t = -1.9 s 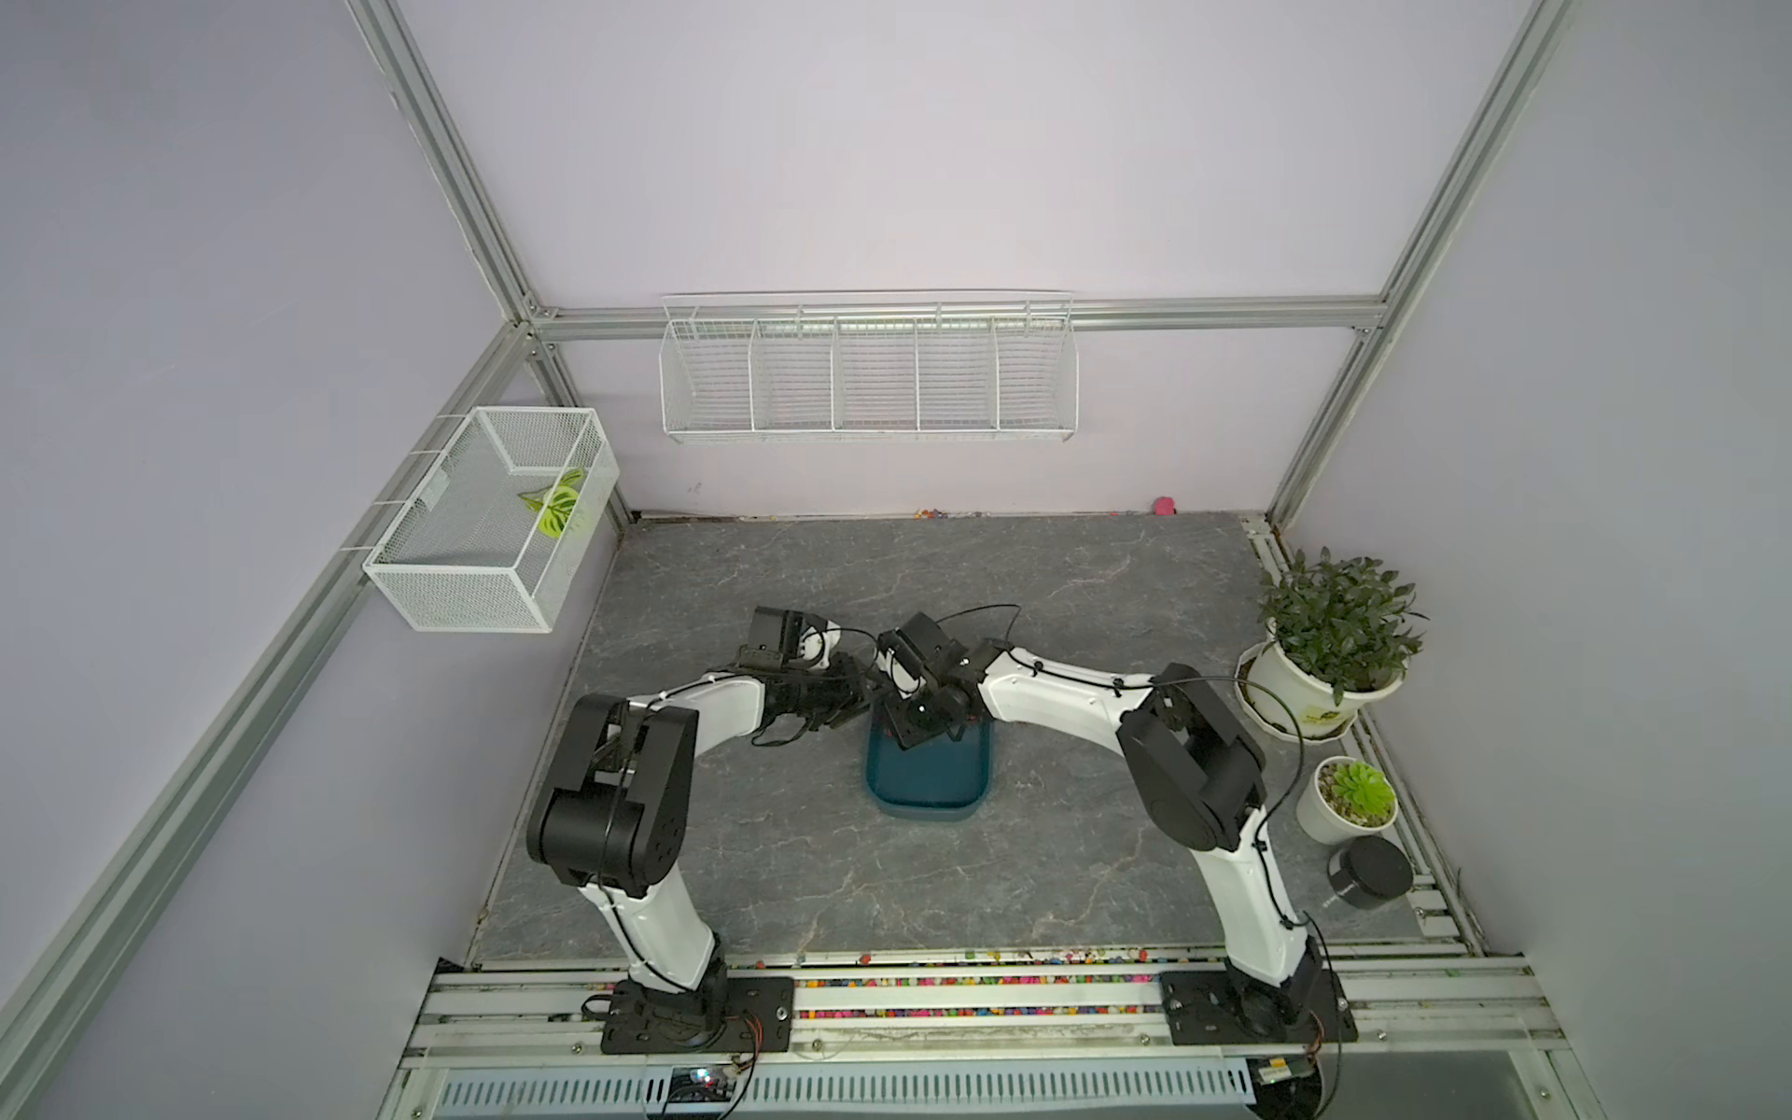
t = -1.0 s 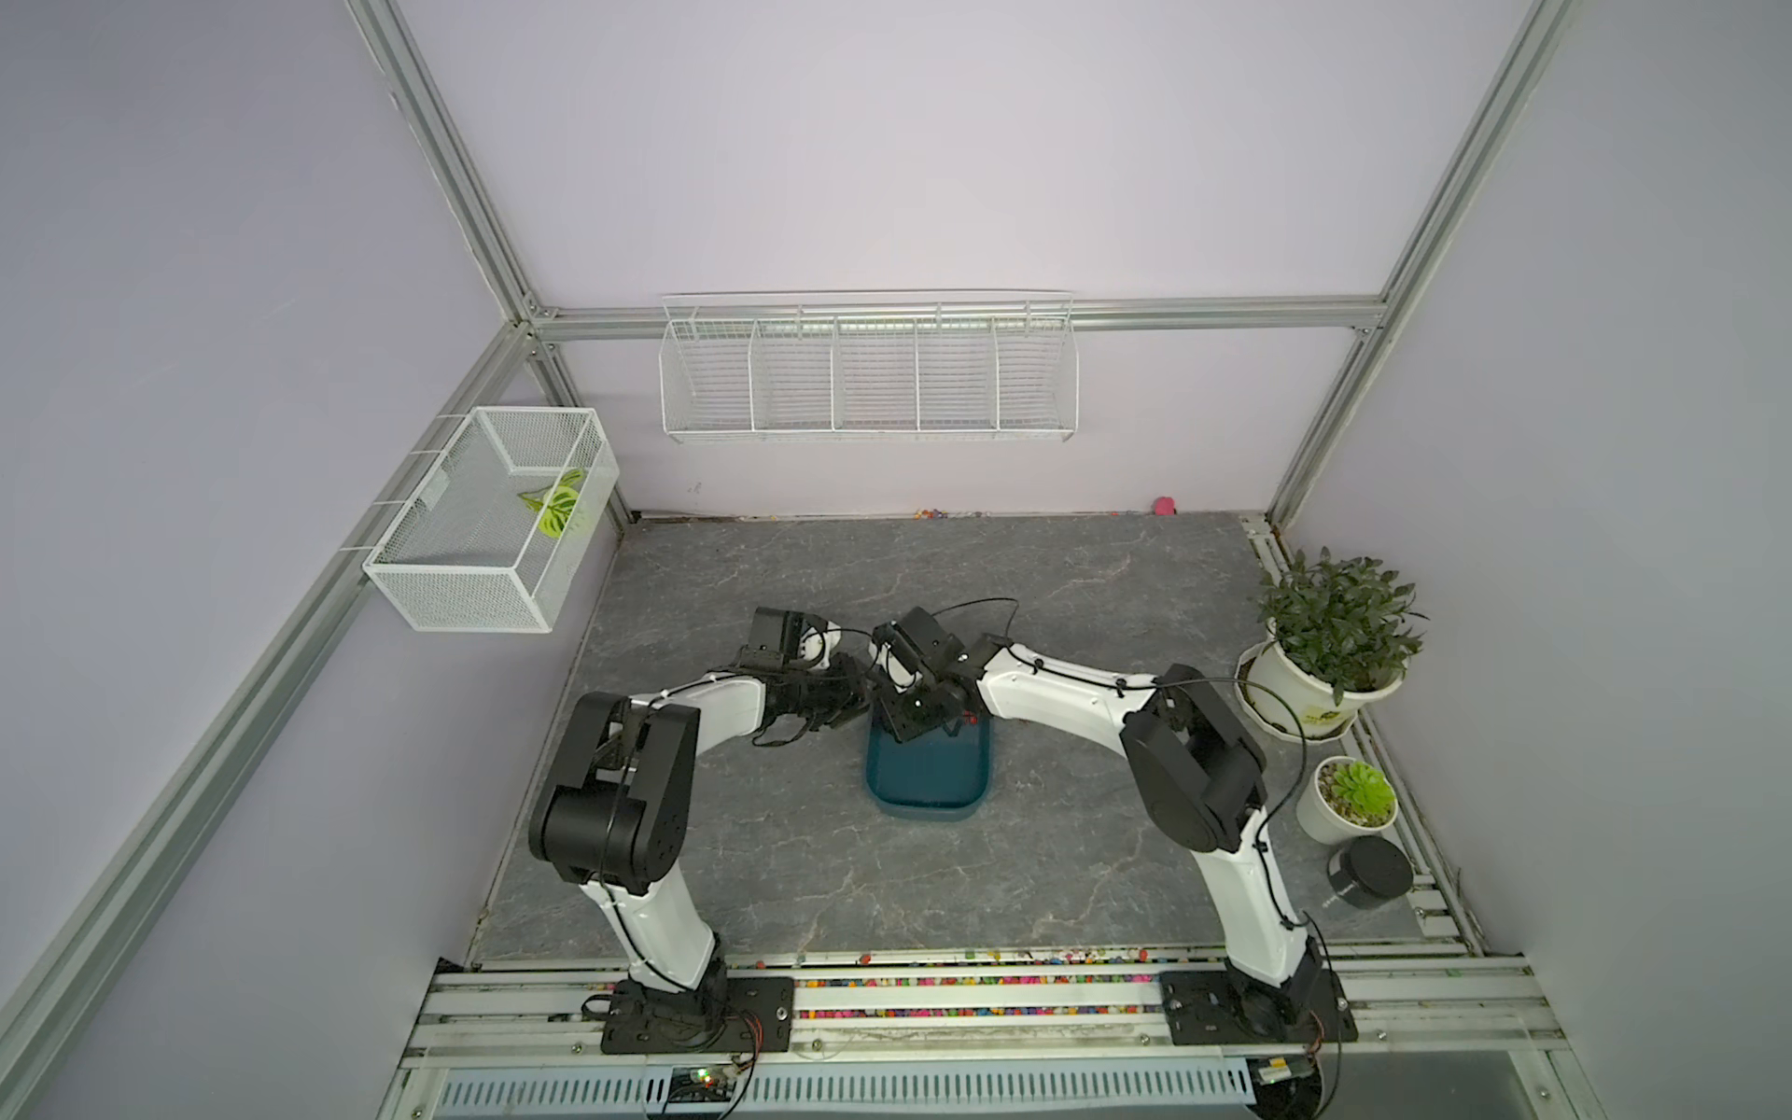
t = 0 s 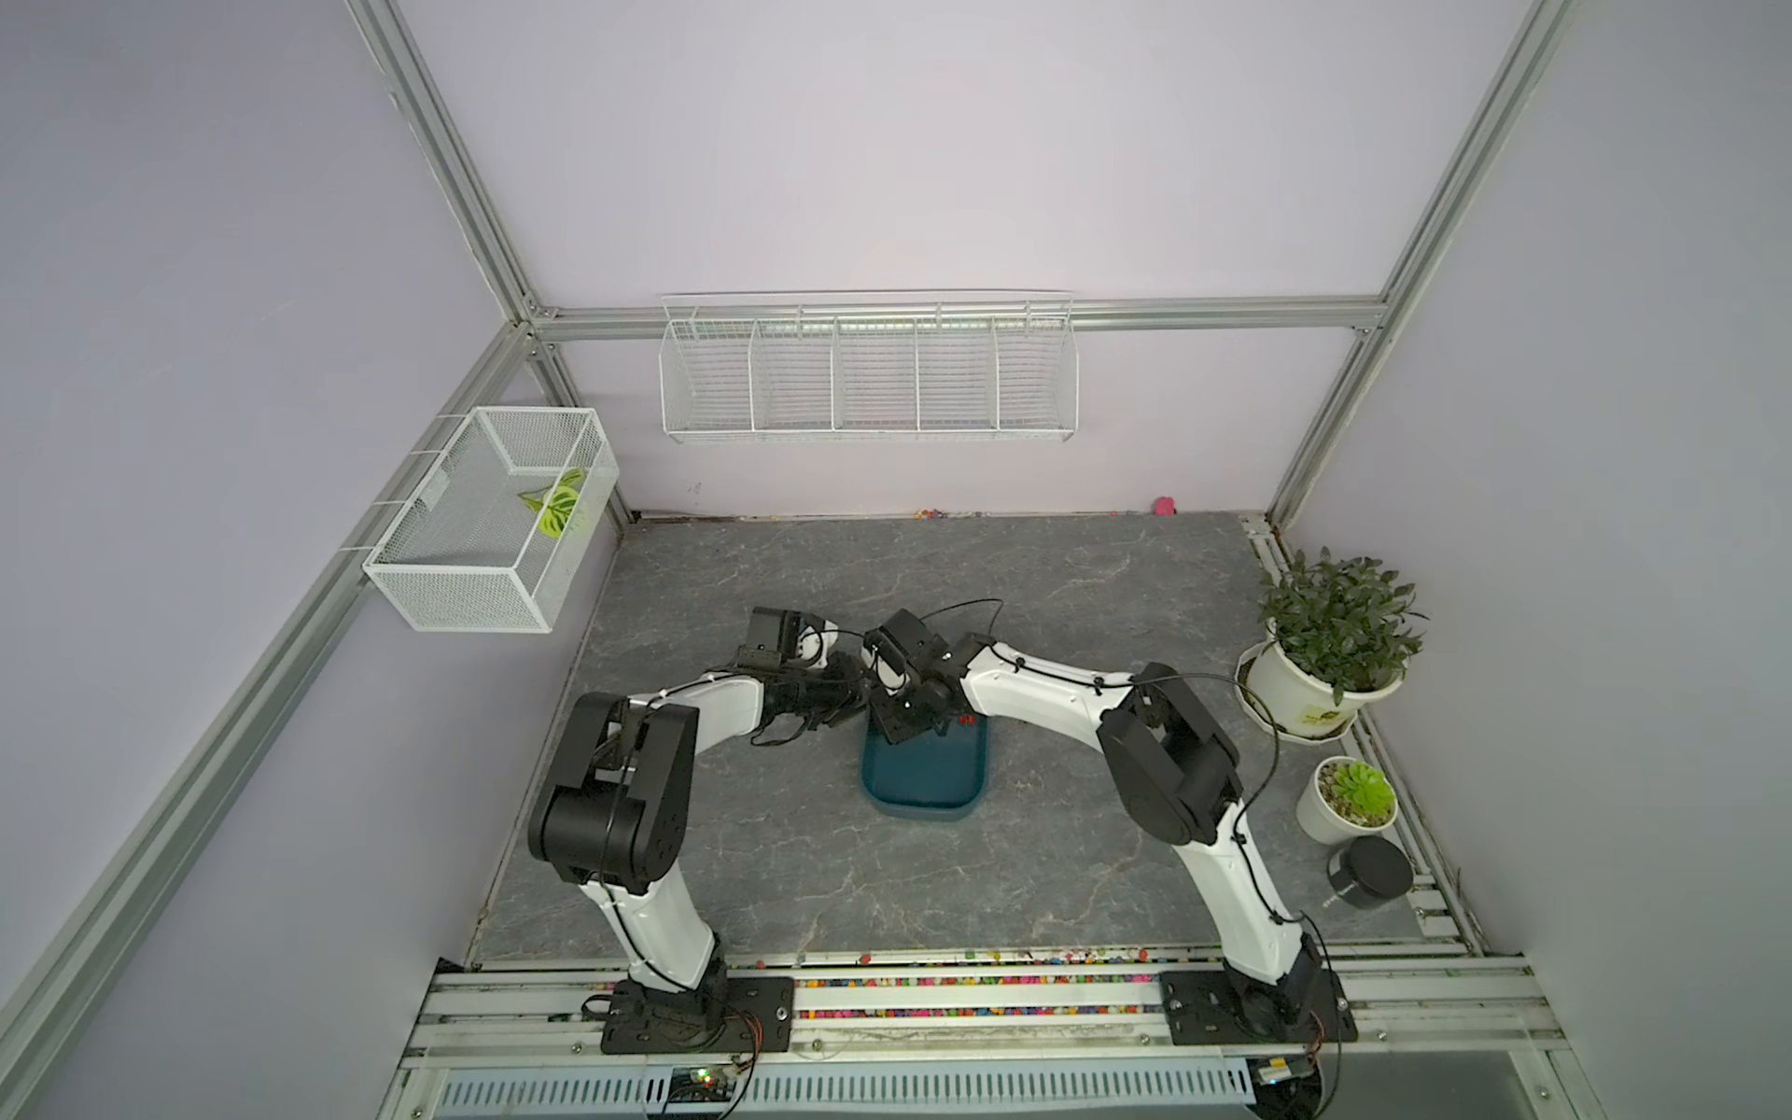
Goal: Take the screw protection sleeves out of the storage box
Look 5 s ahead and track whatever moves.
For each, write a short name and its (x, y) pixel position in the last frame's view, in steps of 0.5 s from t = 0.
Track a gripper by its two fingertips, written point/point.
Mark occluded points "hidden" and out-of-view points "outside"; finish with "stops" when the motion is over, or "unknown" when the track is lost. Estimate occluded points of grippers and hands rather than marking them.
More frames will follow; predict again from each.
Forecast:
right gripper: (888, 731)/(882, 720) (888, 728)/(885, 722) (893, 727)/(889, 720) (906, 721)/(901, 712) (913, 715)/(907, 703) (900, 718)/(894, 707) (893, 722)/(887, 711) (890, 720)/(885, 712) (889, 720)/(886, 714) (897, 716)/(894, 710) (933, 693)/(930, 688)

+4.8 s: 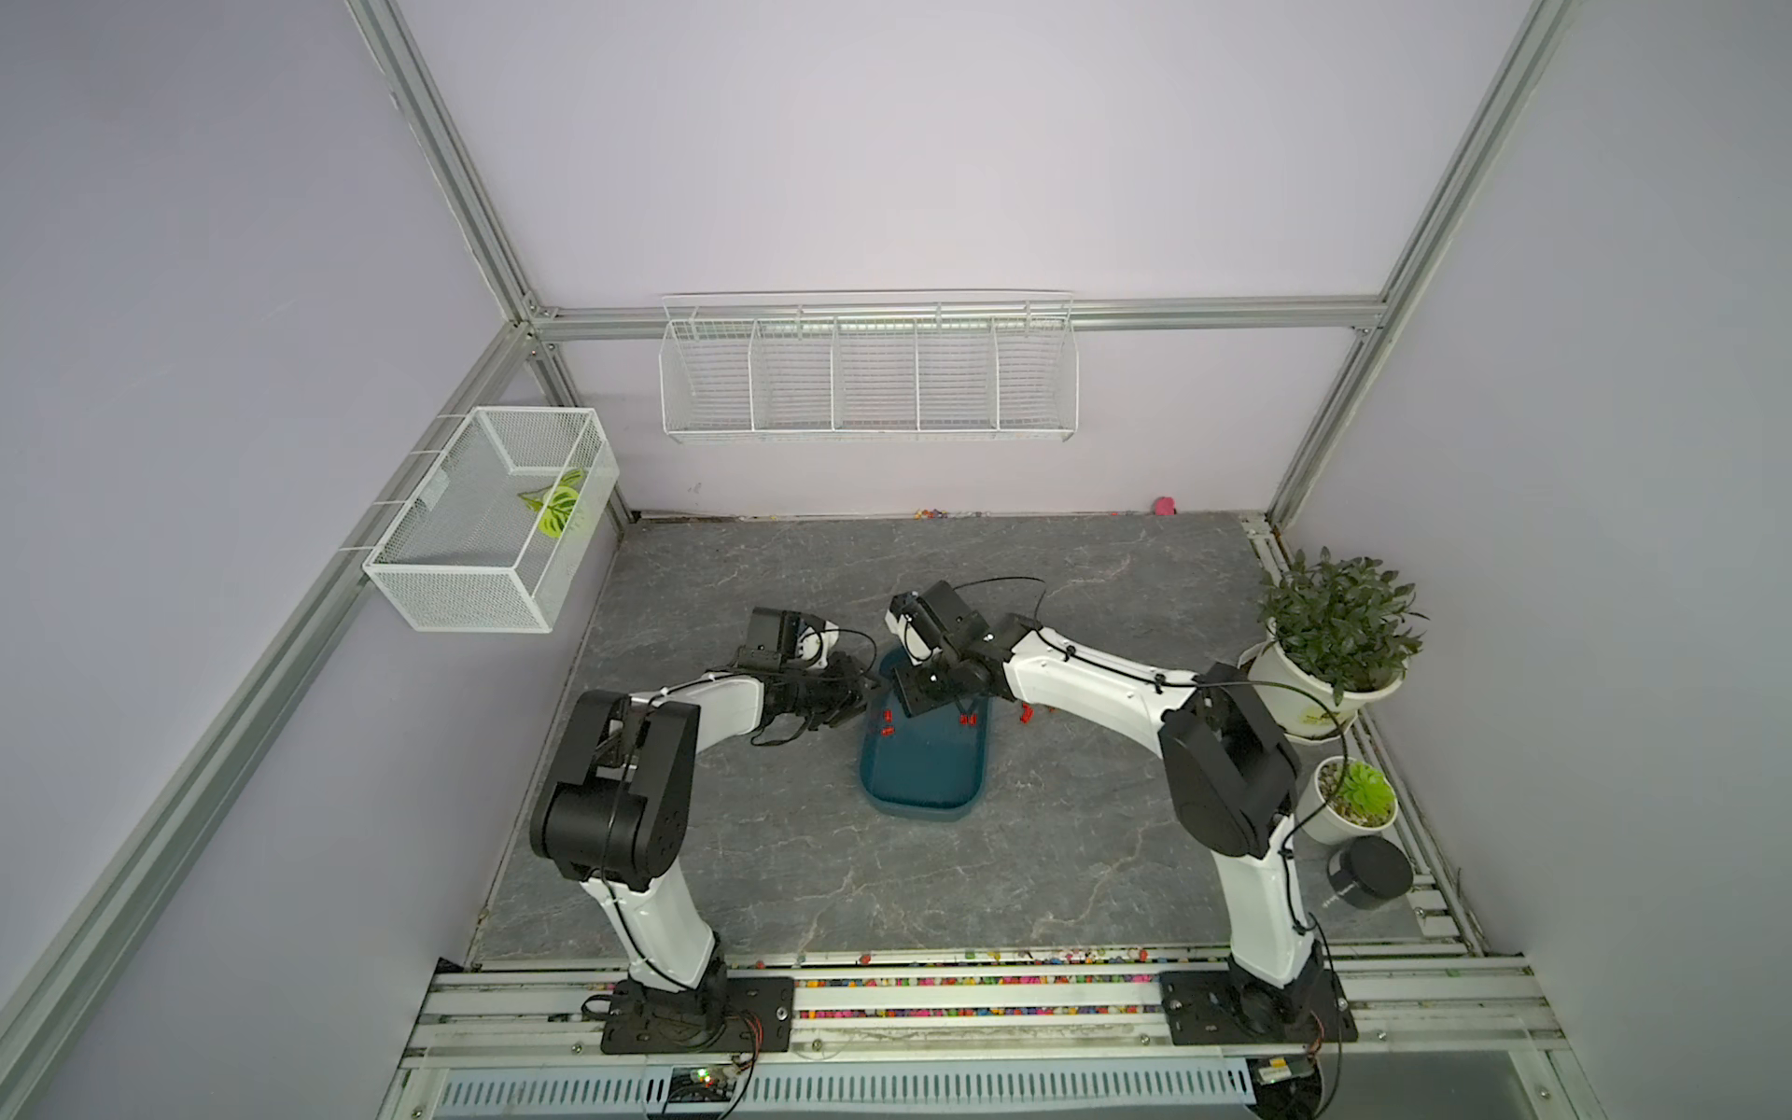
right gripper: (907, 706)/(904, 700) (972, 675)/(969, 669) (1018, 707)/(1015, 702) (1032, 723)/(1029, 717) (1035, 727)/(1033, 722) (1038, 730)/(1033, 720) (1034, 720)/(1029, 708) (962, 701)/(956, 690) (924, 697)/(920, 686) (904, 701)/(901, 690) (900, 715)/(897, 704)

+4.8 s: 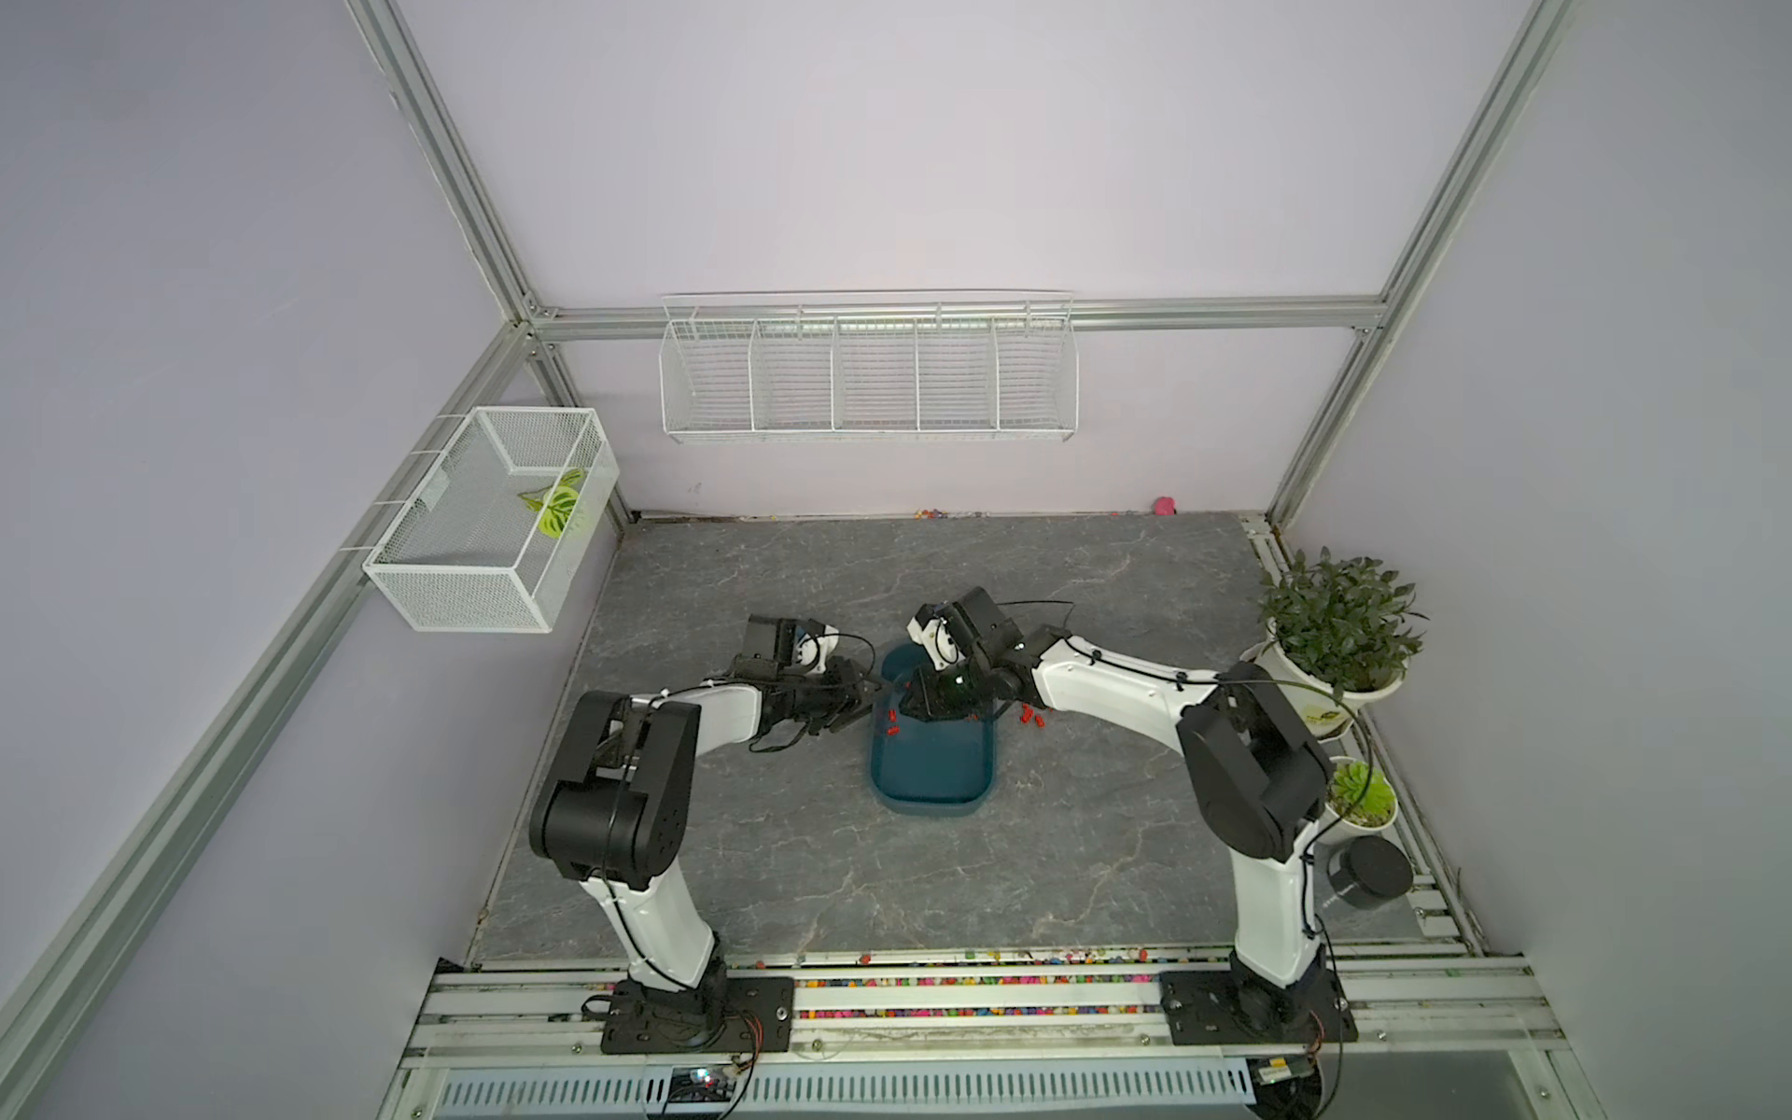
right gripper: (902, 711)/(899, 700) (897, 720)/(894, 709) (893, 721)/(890, 709) (889, 720)/(887, 709) (888, 720)/(885, 711) (888, 720)/(885, 713) (902, 715)/(899, 709) (942, 699)/(939, 693) (1010, 692)/(1008, 686) (1014, 701)/(1012, 695) (1006, 708)/(1003, 702)

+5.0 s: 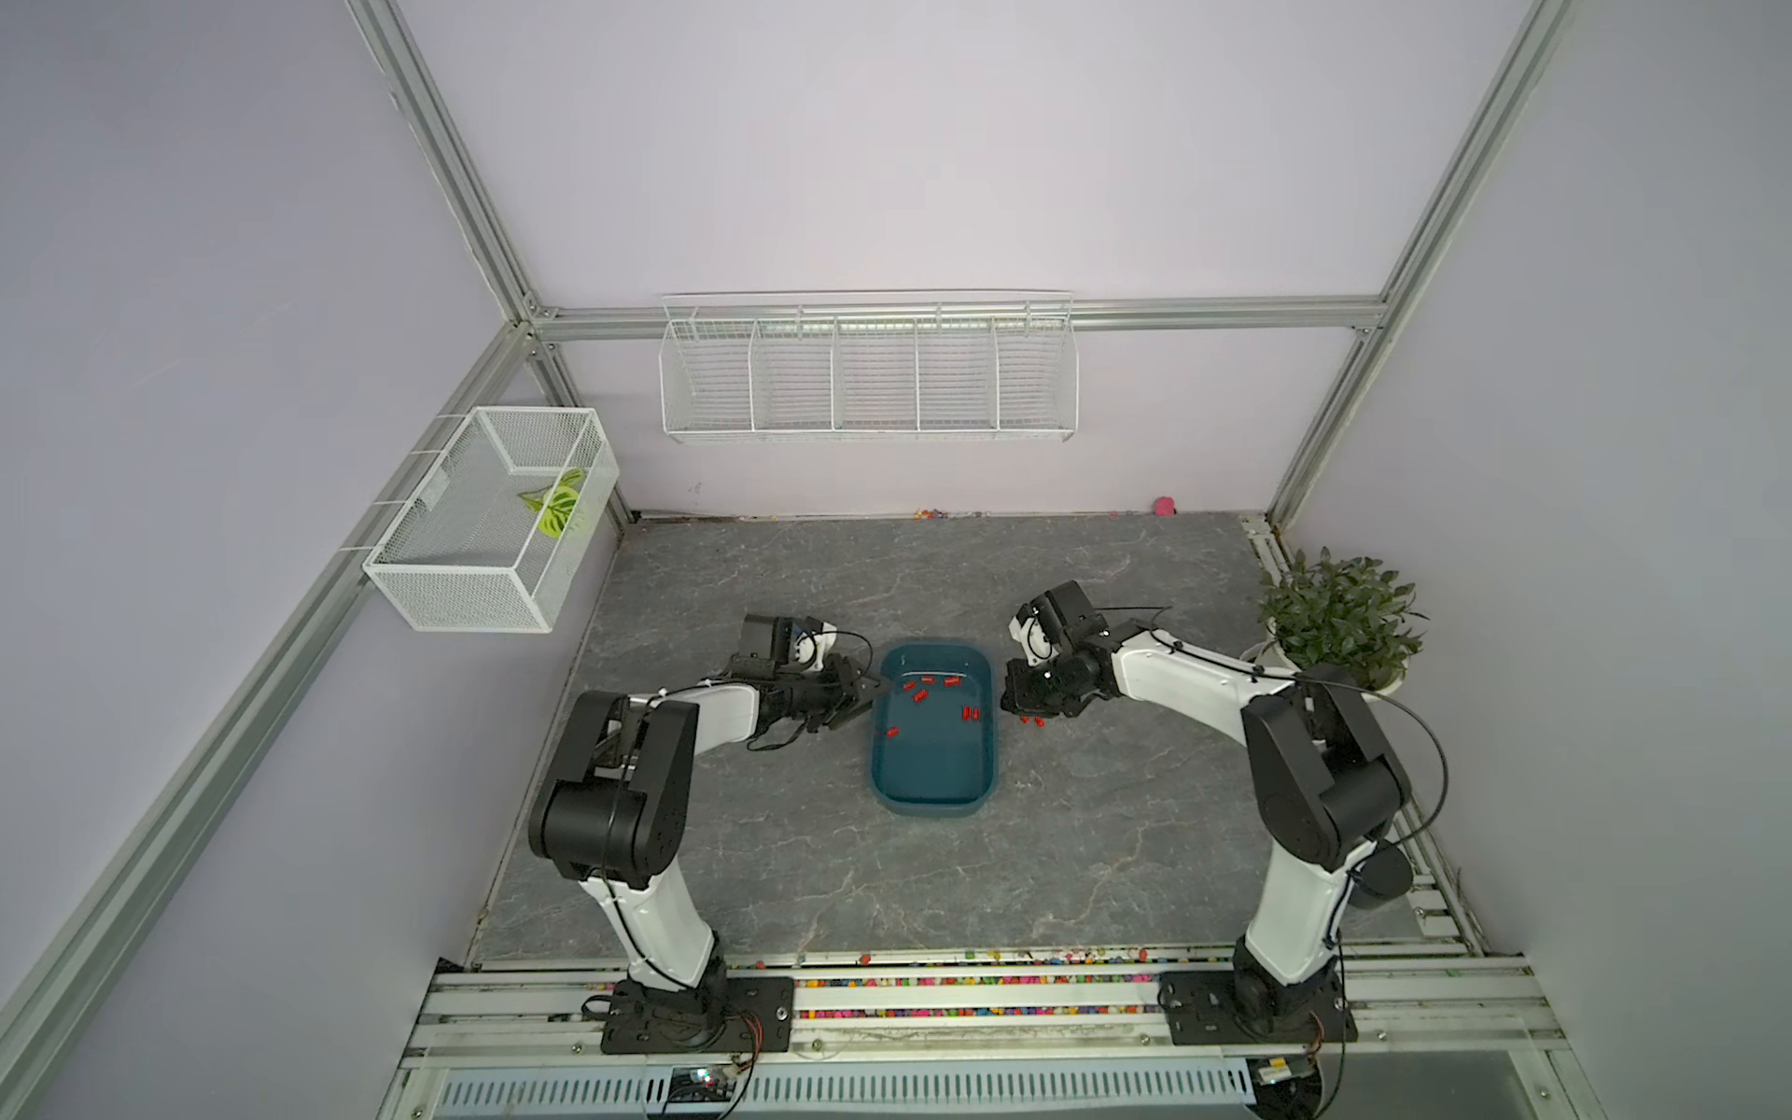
right gripper: (1005, 708)/(1002, 703) (1005, 713)/(1002, 707) (1005, 716)/(1002, 706) (996, 694)/(991, 683) (934, 717)/(929, 706) (897, 735)/(892, 724) (893, 736)/(888, 725) (892, 735)/(888, 724) (891, 732)/(888, 723) (898, 734)/(894, 726) (910, 739)/(904, 731)

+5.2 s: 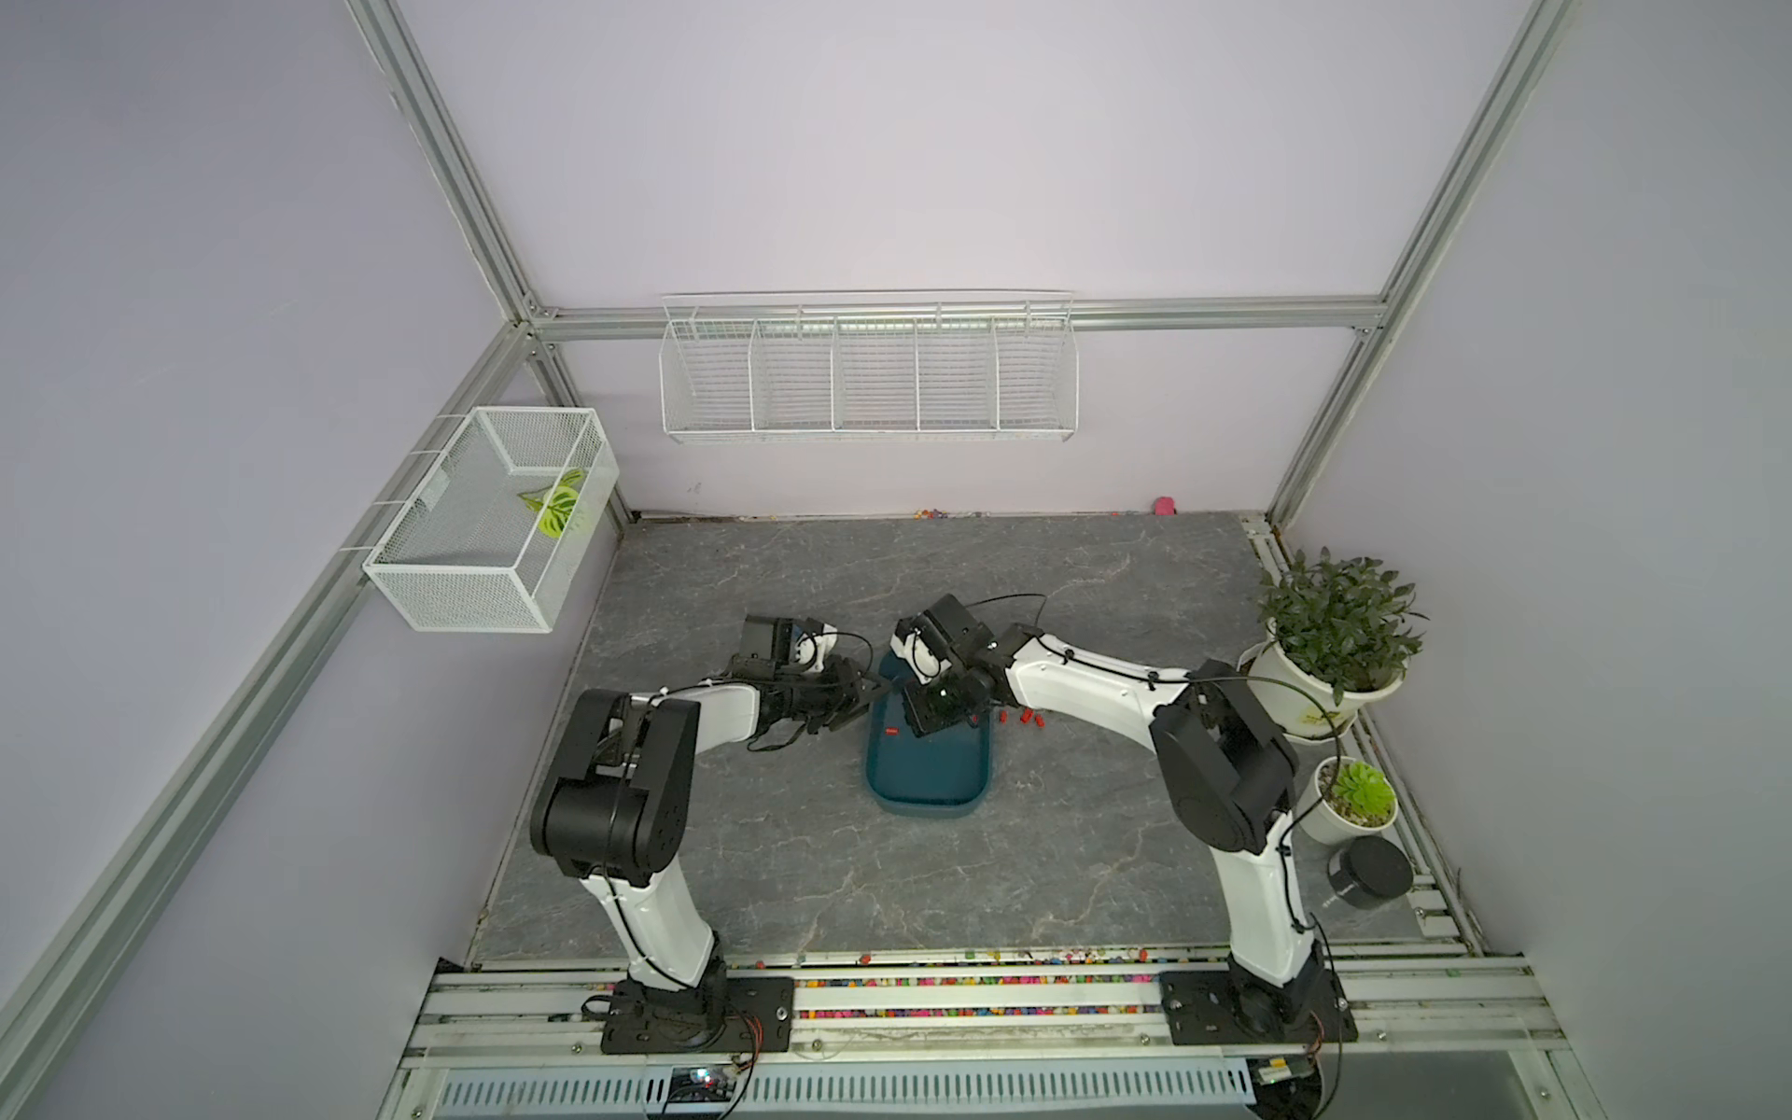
right gripper: (918, 731)/(910, 722) (908, 735)/(899, 727) (898, 739)/(890, 730) (895, 736)/(888, 729) (893, 736)/(888, 731) (904, 741)/(901, 735) (939, 725)/(936, 719) (995, 711)/(993, 705) (1017, 704)/(1015, 698) stops

